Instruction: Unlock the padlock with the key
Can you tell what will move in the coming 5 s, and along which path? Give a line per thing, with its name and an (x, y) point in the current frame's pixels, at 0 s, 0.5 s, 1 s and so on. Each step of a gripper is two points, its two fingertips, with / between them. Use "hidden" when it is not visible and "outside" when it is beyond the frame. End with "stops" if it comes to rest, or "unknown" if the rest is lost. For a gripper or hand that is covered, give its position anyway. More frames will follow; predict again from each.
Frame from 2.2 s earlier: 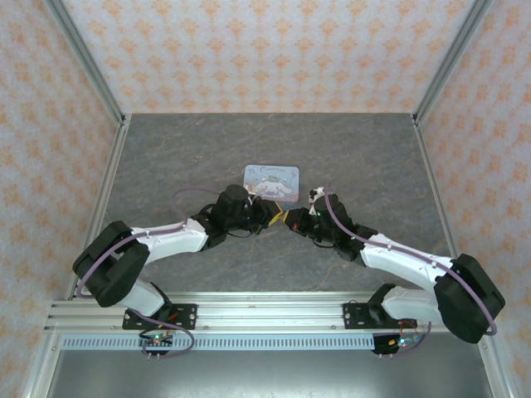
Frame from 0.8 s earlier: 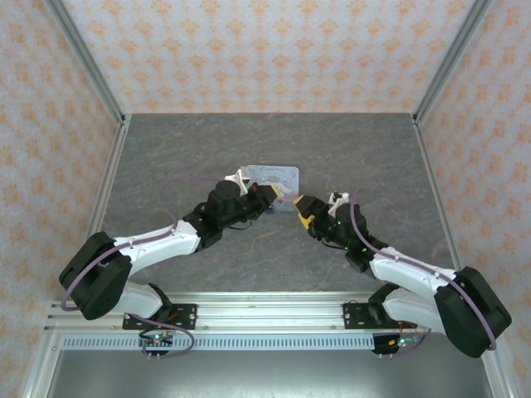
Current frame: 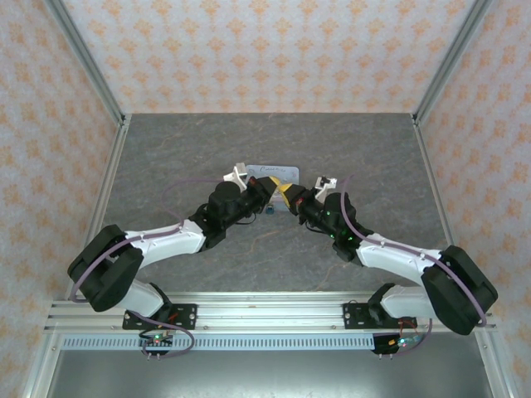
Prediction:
small metal key: (280, 187) (284, 190) (283, 197) (284, 197) (285, 197) (285, 199) (294, 235) (295, 237) (295, 237) hidden hidden
robot's left gripper: (278, 182)/(278, 182) (265, 191)/(275, 176) (274, 192)/(278, 188) (282, 192)/(282, 192) (283, 193)/(284, 192) (284, 193)/(284, 193) (284, 193)/(284, 193) (270, 199)/(279, 190) (246, 198)/(258, 183) (242, 200)/(254, 185) (242, 201)/(255, 186)
robot's right gripper: (282, 188)/(282, 188) (290, 188)/(290, 188) (289, 197)/(289, 197) (289, 198)/(289, 198) (289, 198)/(289, 198) (290, 199)/(290, 199) (295, 195)/(300, 202) (299, 219)/(309, 226) (285, 228)/(299, 228) (290, 233)/(298, 231) (292, 232)/(292, 232)

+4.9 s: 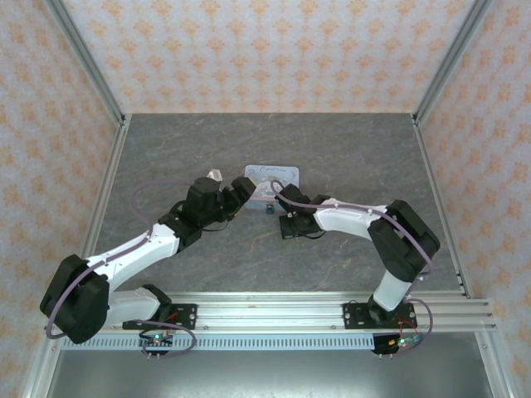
small metal key: hidden (282, 221) (280, 223) (278, 221) (279, 215) (285, 197) (288, 182) stops
robot's left gripper: (242, 201)/(254, 186) (249, 210)/(262, 195) (268, 210)/(275, 201) (277, 205)/(279, 203) (279, 204)/(279, 204) (285, 189)/(285, 189) (288, 171)/(288, 171) stops
robot's right gripper: (291, 230)/(291, 230) (287, 220)/(287, 220) (282, 217)/(282, 217) (281, 216)/(281, 216) (282, 212)/(290, 216) (293, 183)/(297, 190) (290, 173)/(292, 179) (290, 172)/(291, 177) stops

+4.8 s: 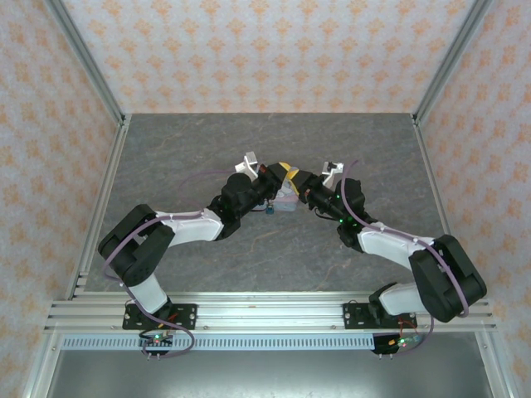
small metal key: (287, 177) (289, 182) (295, 189) (297, 194) (296, 196) (295, 199) (285, 174) (278, 171) (272, 174) stops
robot's left gripper: (289, 167)/(289, 167) (289, 167)/(289, 167) (263, 168)/(271, 154) (243, 183)/(261, 174) (266, 187)/(273, 181) (277, 184)/(283, 177) (247, 202)/(264, 198) (258, 213)/(269, 214) (266, 207)/(274, 208) (273, 204)/(280, 203) (276, 200)/(283, 198)
robot's right gripper: (289, 174)/(290, 177) (290, 175)/(290, 175) (299, 182)/(299, 182) (296, 189)/(296, 189) (294, 191)/(294, 191) (295, 191)/(295, 191) (288, 165)/(288, 165) (278, 164)/(278, 164) (273, 168)/(273, 168) stops

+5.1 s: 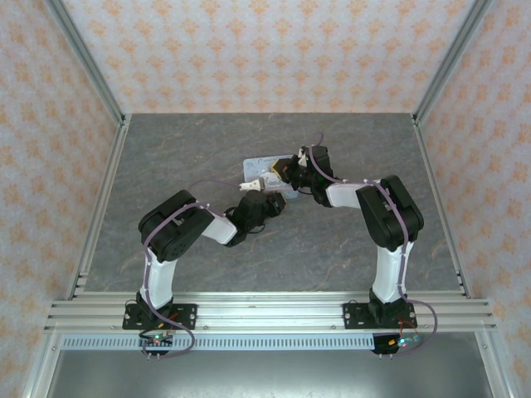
small metal key: (269, 173) (268, 172) (267, 172) (266, 171) (266, 171) (289, 189) (293, 210) (294, 220) (291, 212) (289, 209) (288, 207)
light blue cartoon tin box: (270, 178) (271, 176) (272, 174) (272, 172) (272, 172) (270, 182) (277, 184) stops
robot's right gripper: (272, 167)/(272, 167) (272, 166)/(272, 166) (271, 166)/(271, 166) (271, 166)/(271, 166) (271, 165)/(271, 165) (290, 178)/(290, 178) (300, 223)/(300, 223) (298, 217)/(298, 217) (295, 208)/(295, 208) (292, 205)/(292, 205) (291, 202)/(291, 202)

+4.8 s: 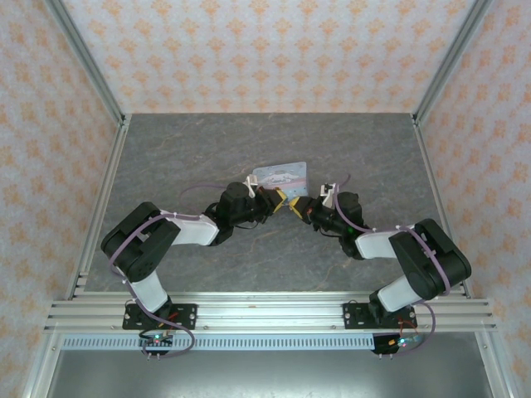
small metal key: (288, 207) (288, 207) (288, 207) (289, 207) (289, 205) (288, 203) (287, 200) (286, 198) stops
light blue cartoon tin box: (280, 185) (280, 185) (280, 184) (280, 184) (280, 182) (279, 182) (277, 181) (276, 181) (275, 180) (273, 179) (273, 176)
robot's right gripper: (291, 203)/(291, 203) (291, 202)/(291, 202) (291, 203)/(291, 203) (292, 203)/(292, 203) (292, 200)/(292, 200) (290, 198)/(290, 198) (287, 193)/(287, 193) (287, 193)/(287, 193) (286, 195)/(286, 195) (287, 193)/(287, 193) (288, 191)/(288, 191)

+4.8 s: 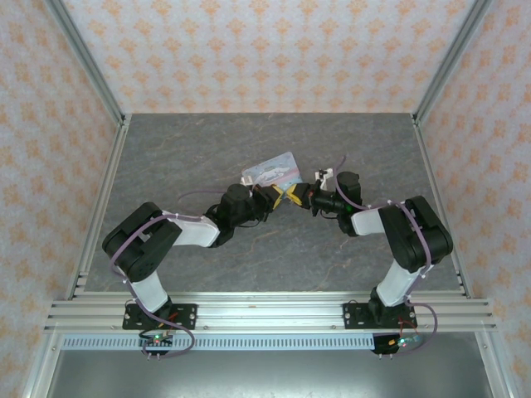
small metal key: (285, 197) (288, 193) (289, 189) (289, 184) (289, 191) (293, 192) (294, 192) (293, 194) (291, 201) (280, 214) (274, 221)
robot's right gripper: (288, 191)/(288, 191) (290, 185)/(290, 185) (290, 182)/(290, 182) (291, 177)/(291, 177) (289, 185)/(289, 185) (297, 183)/(297, 183) (296, 182)/(296, 182) (297, 185)/(297, 185) (292, 194)/(292, 194) (296, 207)/(296, 207) (287, 217)/(293, 222)

